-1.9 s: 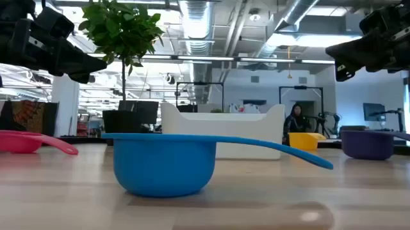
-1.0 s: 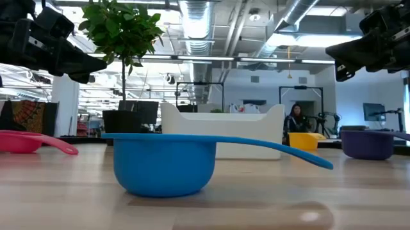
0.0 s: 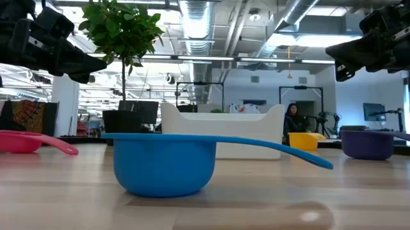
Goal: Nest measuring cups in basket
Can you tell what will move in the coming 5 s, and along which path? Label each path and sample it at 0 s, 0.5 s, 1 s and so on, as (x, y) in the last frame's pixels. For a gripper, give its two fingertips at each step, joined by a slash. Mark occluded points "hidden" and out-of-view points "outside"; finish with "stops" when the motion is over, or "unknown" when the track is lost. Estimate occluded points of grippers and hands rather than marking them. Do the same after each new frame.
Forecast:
yellow measuring cup: (305, 141) (305, 141) (305, 141) (305, 141) (305, 141) (305, 141) (305, 141) (298, 139) (288, 141) stops
robot's left gripper: (104, 65)/(104, 65) (109, 63)/(109, 63) (112, 54)/(112, 54) (118, 54)/(118, 54) (140, 46)/(140, 46) (151, 66)/(152, 62) (133, 76)/(136, 72) (123, 86)/(130, 80) stops
robot's right gripper: (329, 54)/(326, 56) (329, 54)/(326, 55) (329, 38)/(326, 41) (309, 64)/(309, 66) (307, 85)/(307, 85) (308, 101)/(319, 103) (319, 125)/(330, 126) (313, 134)/(324, 134) (299, 128)/(309, 130) (292, 137)/(301, 139) (288, 130)/(294, 132)

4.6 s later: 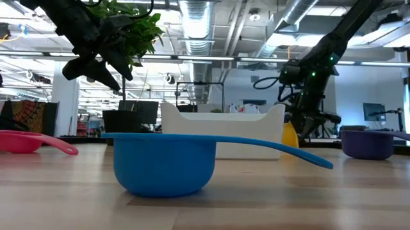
yellow measuring cup: (286, 136) (289, 138) (291, 140) (293, 141) (293, 141) (293, 141) (295, 141) (261, 108) (223, 95) (205, 111) hidden
robot's right gripper: (292, 140)/(300, 142) (286, 124)/(294, 127) (272, 124)/(284, 128) (289, 132)/(302, 133) (295, 134)/(303, 135) (298, 135)/(304, 135) (303, 140)/(304, 140) (263, 107)/(263, 107) (220, 93)/(220, 93) (203, 110)/(203, 110) (203, 114)/(204, 114)

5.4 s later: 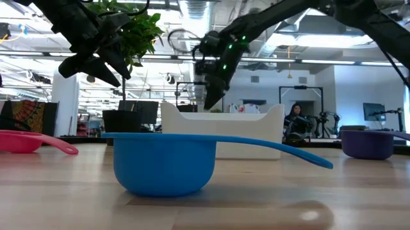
purple measuring cup: (371, 144) (371, 144) (371, 144) (371, 144) (371, 144) (371, 144) (371, 144) (371, 144) (343, 141) (291, 125) (249, 111)
robot's left gripper: (121, 84)/(129, 77) (122, 83)/(130, 77) (122, 83)/(130, 77) (119, 85)/(128, 80) (119, 85)/(127, 80) (130, 83)/(138, 77) (143, 93)/(150, 88) (143, 93)/(151, 88) (143, 94)/(149, 88) (138, 92)/(141, 86) (131, 87)/(137, 83)
robot's right gripper: (205, 109)/(208, 108) (233, 91)/(237, 93) (226, 119)/(227, 121) (230, 137)/(231, 136) (244, 108)/(246, 109) (300, 105)/(309, 107) (347, 121)/(358, 121) (373, 137)/(382, 137) (341, 132)/(342, 132) (289, 113)/(289, 113) (248, 104)/(248, 104)

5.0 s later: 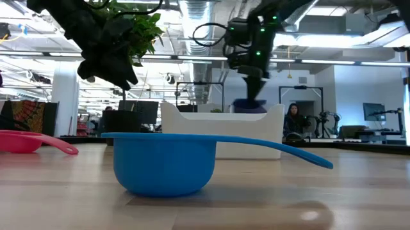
purple measuring cup: (249, 111) (231, 117) (216, 110) (210, 116) (209, 117) (210, 114) (213, 122) hidden hidden hidden hidden
robot's left gripper: (131, 87)/(137, 83) (127, 89)/(133, 86) (125, 89)/(132, 86) (126, 87)/(132, 86) (124, 89)/(131, 87) (123, 89)/(130, 88) (119, 93)/(126, 91) (111, 95)/(117, 91) (82, 84)/(89, 77) (68, 99)/(73, 93) (117, 77)/(122, 66)
robot's right gripper: (248, 104)/(248, 104) (228, 109)/(228, 109) (213, 100)/(213, 100) (207, 108)/(207, 108) (207, 110)/(206, 110) (214, 98)/(214, 98) (217, 116)/(218, 116) (217, 112)/(222, 116) (214, 78)/(219, 82) (230, 52)/(236, 60) (305, 61)/(314, 71)

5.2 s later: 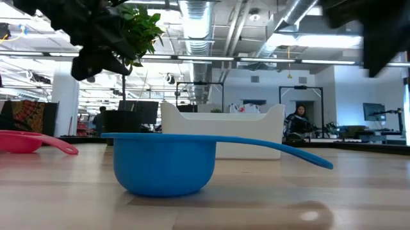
orange measuring cup: hidden hidden hidden hidden hidden (291, 98) (255, 102) (227, 105) (216, 110) (215, 114) hidden
robot's left gripper: (131, 73)/(136, 60) (145, 85)/(152, 71) (155, 74)/(163, 61) (162, 81)/(168, 71) (168, 93)/(173, 85) (167, 94)/(173, 87) (166, 95)/(173, 88) (163, 98)/(170, 91) stops
robot's right gripper: (368, 69)/(374, 78) outside outside outside (347, 99)/(347, 99) (287, 90)/(287, 90) (252, 100)/(252, 100) (226, 101)/(226, 101) (214, 104)/(214, 104) (215, 112)/(215, 113) (215, 108)/(217, 112)

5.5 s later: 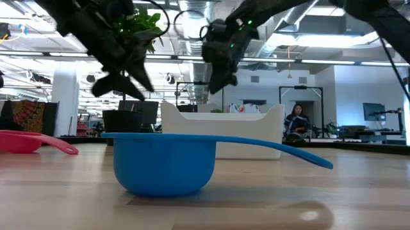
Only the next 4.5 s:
pink measuring cup: (29, 142) (29, 142) (29, 142) (29, 142) (29, 142) (29, 142) (67, 135) (124, 103) (181, 56) (220, 56)
robot's left gripper: (144, 98)/(151, 91) (128, 97)/(133, 91) (138, 86)/(144, 79) (84, 111)/(90, 109) (31, 117)/(34, 120) (23, 131)/(23, 133) (61, 138)/(61, 138) (119, 98)/(119, 98) (174, 58)/(174, 58) (216, 56)/(216, 56)
robot's right gripper: (210, 90)/(212, 94) (226, 70)/(229, 75) (264, 60)/(266, 65) (295, 59)/(296, 67) (295, 62)/(296, 69) (289, 68)/(291, 74) (282, 67)/(285, 74) (278, 59)/(280, 66) (268, 25)/(269, 40) (250, 23)/(248, 43)

